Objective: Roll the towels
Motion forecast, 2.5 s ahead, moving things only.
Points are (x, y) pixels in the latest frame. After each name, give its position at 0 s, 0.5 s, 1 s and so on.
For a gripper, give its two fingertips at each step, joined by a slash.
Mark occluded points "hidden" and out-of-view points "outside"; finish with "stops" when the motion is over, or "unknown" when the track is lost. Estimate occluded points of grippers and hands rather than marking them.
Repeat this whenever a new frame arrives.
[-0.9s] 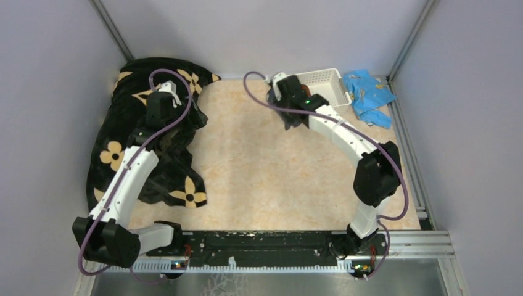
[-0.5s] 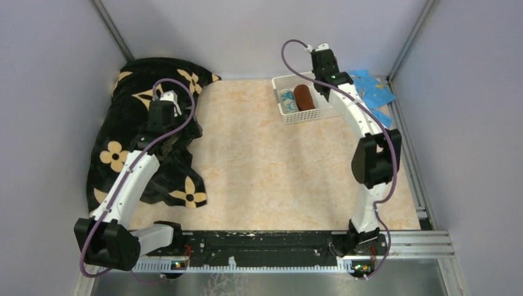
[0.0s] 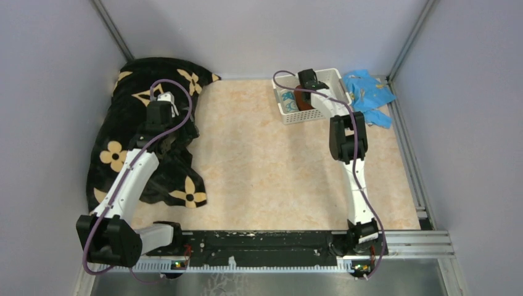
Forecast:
robot's right gripper: (325, 106)/(330, 103) (319, 107)/(324, 105) (316, 109)/(321, 107) (312, 114)/(323, 111) (315, 115)/(332, 111) (328, 111)/(352, 111)

